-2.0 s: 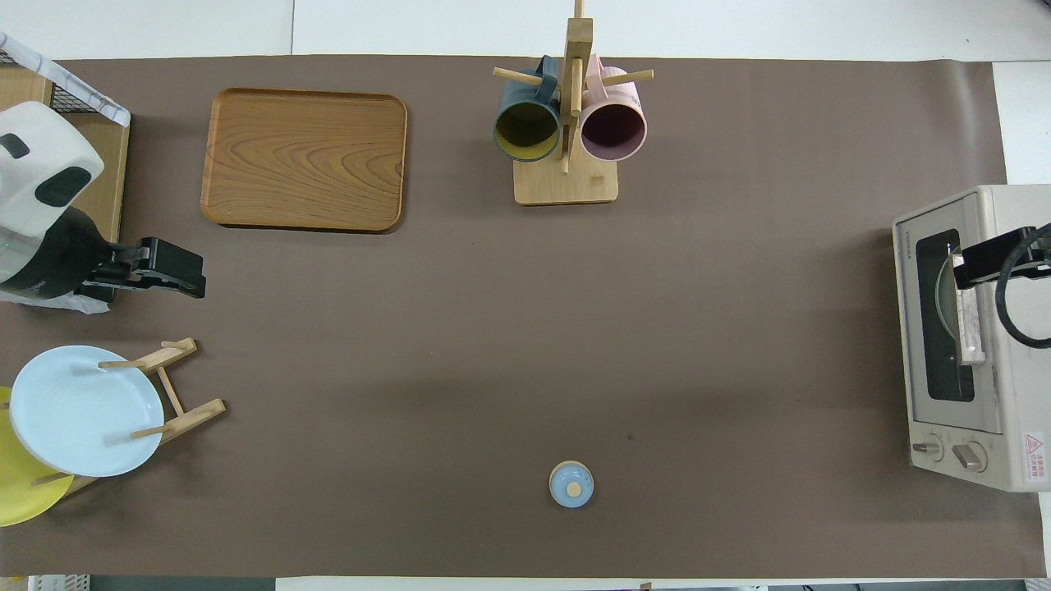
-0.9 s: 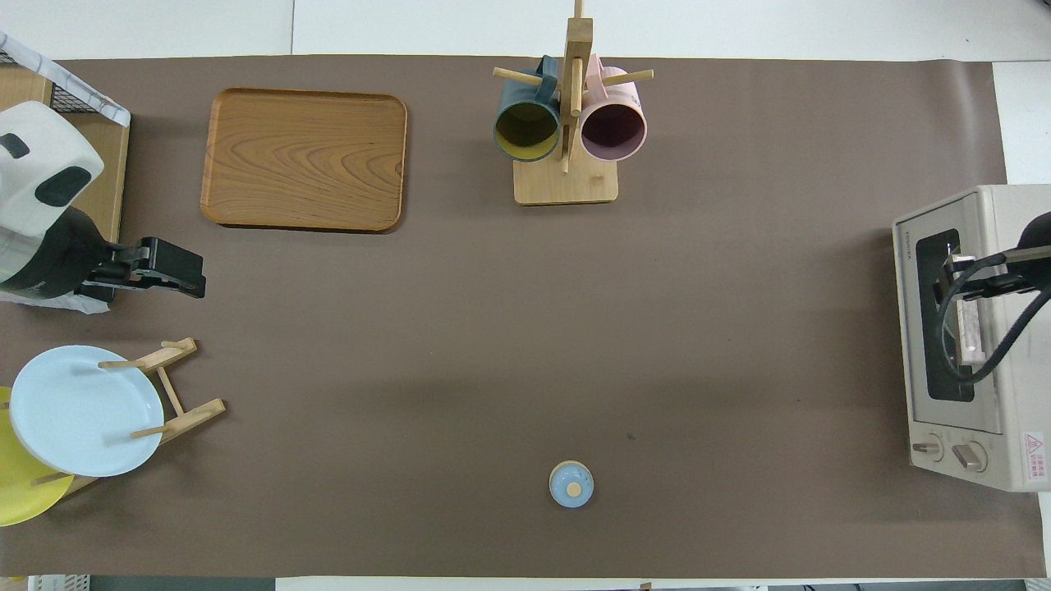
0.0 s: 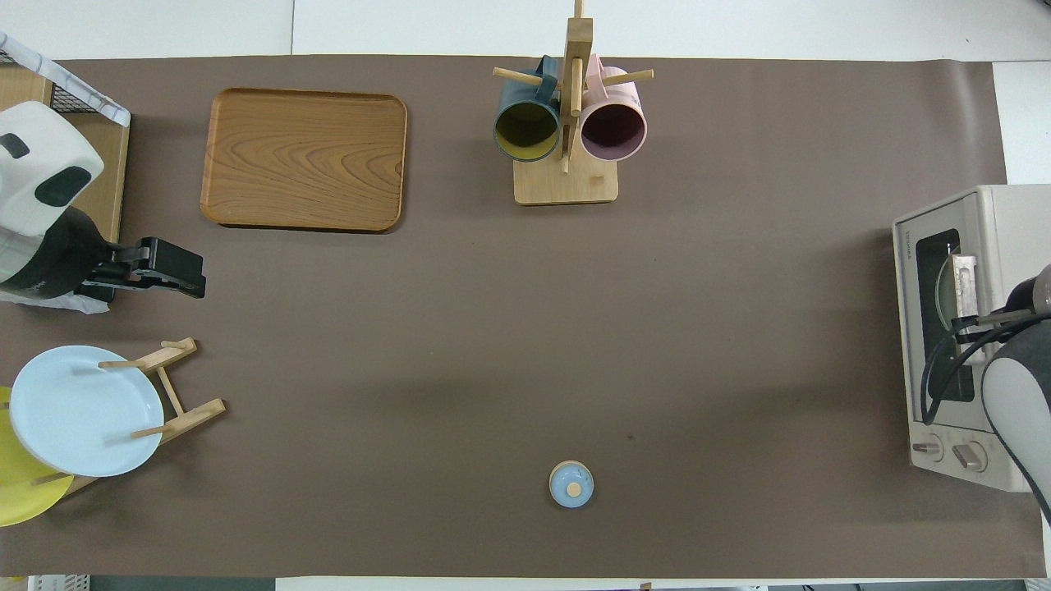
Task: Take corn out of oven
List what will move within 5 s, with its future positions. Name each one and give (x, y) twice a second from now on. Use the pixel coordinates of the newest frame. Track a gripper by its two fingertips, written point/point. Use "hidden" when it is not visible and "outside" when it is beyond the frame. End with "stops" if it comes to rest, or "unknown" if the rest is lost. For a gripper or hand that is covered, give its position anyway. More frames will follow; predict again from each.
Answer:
toaster oven door: (948, 312) (948, 312) (948, 312) (922, 313) (885, 317) (868, 320) (855, 322) stops
pale green plate: (990, 295) (990, 295) (990, 295) (990, 295) hidden hidden hidden hidden (928, 292) stops
yellow corn cob: hidden hidden hidden (984, 295) hidden hidden hidden hidden (918, 295) stops
robot's right gripper: (983, 333)/(983, 333) (983, 340)/(982, 340) (983, 341)/(982, 341) (918, 330)/(917, 330) (835, 315)/(834, 315) (798, 317)/(797, 317) (791, 316)/(791, 317) (789, 313)/(788, 313) (905, 310)/(882, 311) (892, 314)/(872, 316) (881, 318)/(862, 319)

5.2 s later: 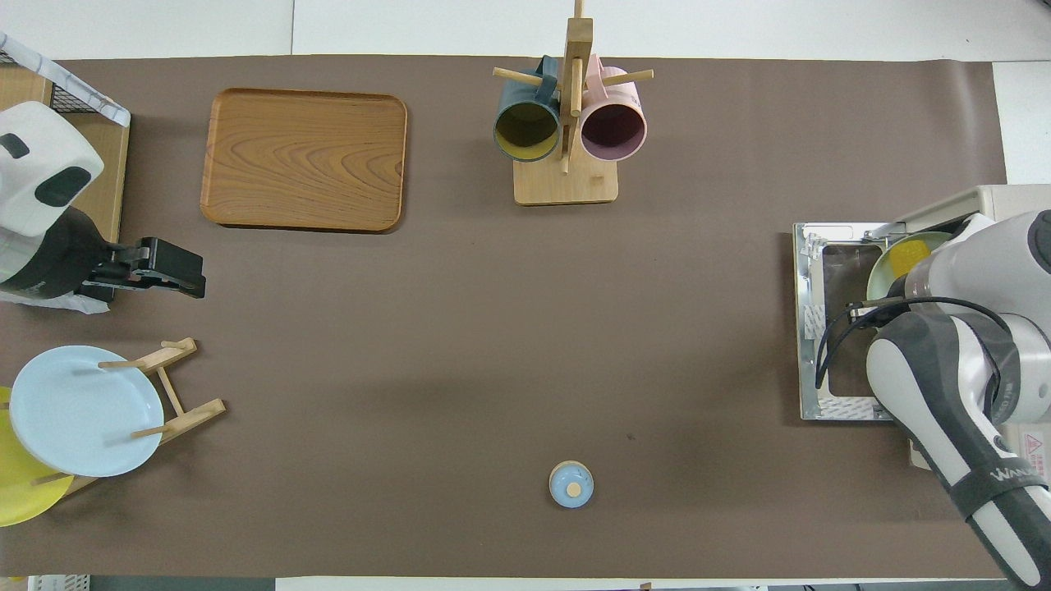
pale green plate: (928, 292) (933, 299) hidden (606, 320) (578, 333) (576, 332) hidden (576, 332) stops
yellow corn cob: (918, 295) (931, 302) hidden (626, 331) (596, 342) (594, 338) hidden (594, 338) stops
robot's left gripper: (190, 283)/(101, 288) (190, 283)/(101, 288) (190, 283)/(101, 289) (187, 283)/(98, 289) (173, 281)/(84, 289) (173, 279)/(84, 287) (241, 275)/(155, 275) (373, 307)/(297, 294) (502, 332)/(437, 311) (606, 339)/(544, 324) (617, 329)/(559, 317)
robot's right gripper: (879, 318)/(865, 320) (875, 316)/(872, 317) (701, 309)/(699, 309) (545, 319)/(544, 319) (522, 324)/(520, 323) (585, 291)/(560, 288) (701, 304)/(700, 304) (763, 319)/(763, 319) (786, 319)/(785, 319) (795, 318)/(794, 318) (877, 308)/(876, 309)

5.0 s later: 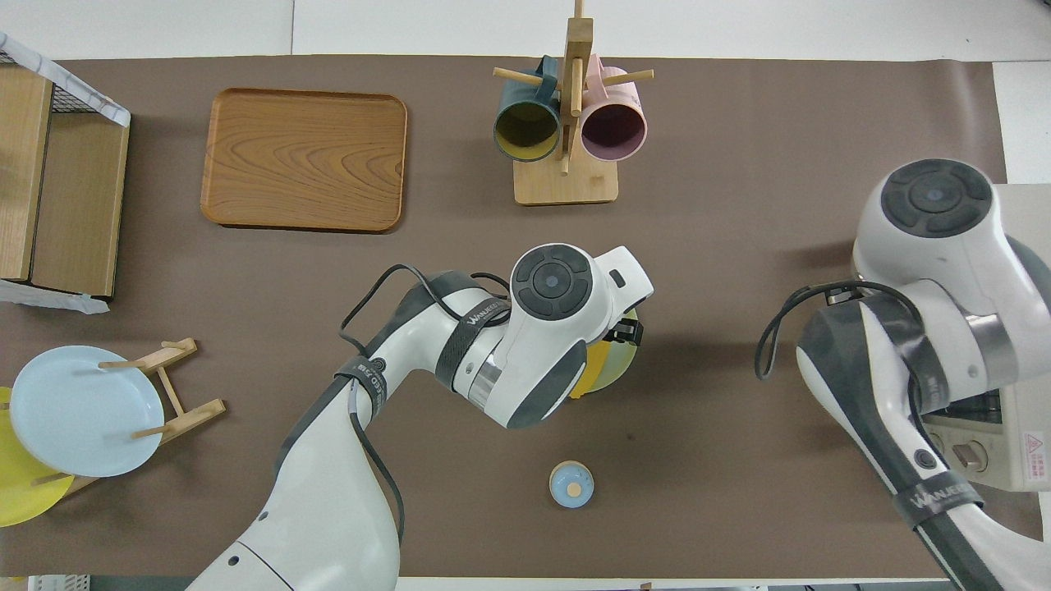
yellow corn cob: (594, 338) (594, 338) (593, 337) (553, 316) (438, 257) (333, 192) (303, 151) (294, 134) (293, 140) stops
robot's left gripper: (617, 329)/(559, 317) (615, 338)/(558, 326) (612, 341)/(561, 331) (588, 323)/(553, 318) (454, 247)/(415, 249) (323, 169)/(287, 174) (301, 119)/(269, 126) (310, 132)/(278, 137) (312, 124)/(256, 130) (255, 115)/(186, 122) (177, 205)/(88, 213)
robot's right gripper: (877, 308)/(876, 309) (969, 306)/(968, 307) (988, 325)/(987, 325) (1019, 301)/(1009, 302) (1037, 299)/(949, 301) (1048, 300)/(949, 302) outside/(954, 300) outside/(954, 290) stops

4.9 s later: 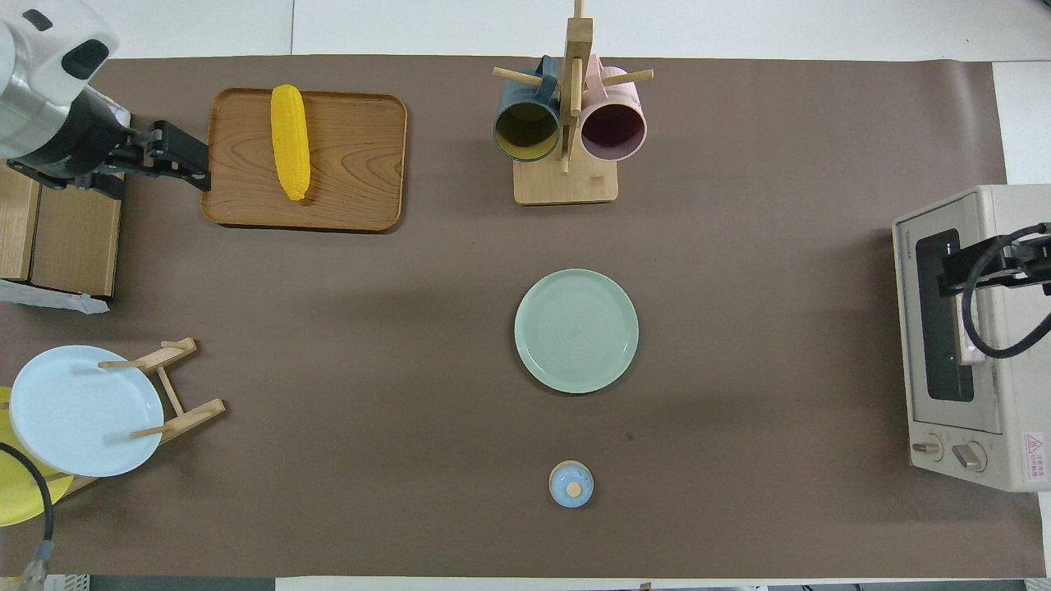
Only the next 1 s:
robot's left gripper: (196, 176)/(112, 185) (164, 279)/(71, 287) (163, 267)/(69, 276)

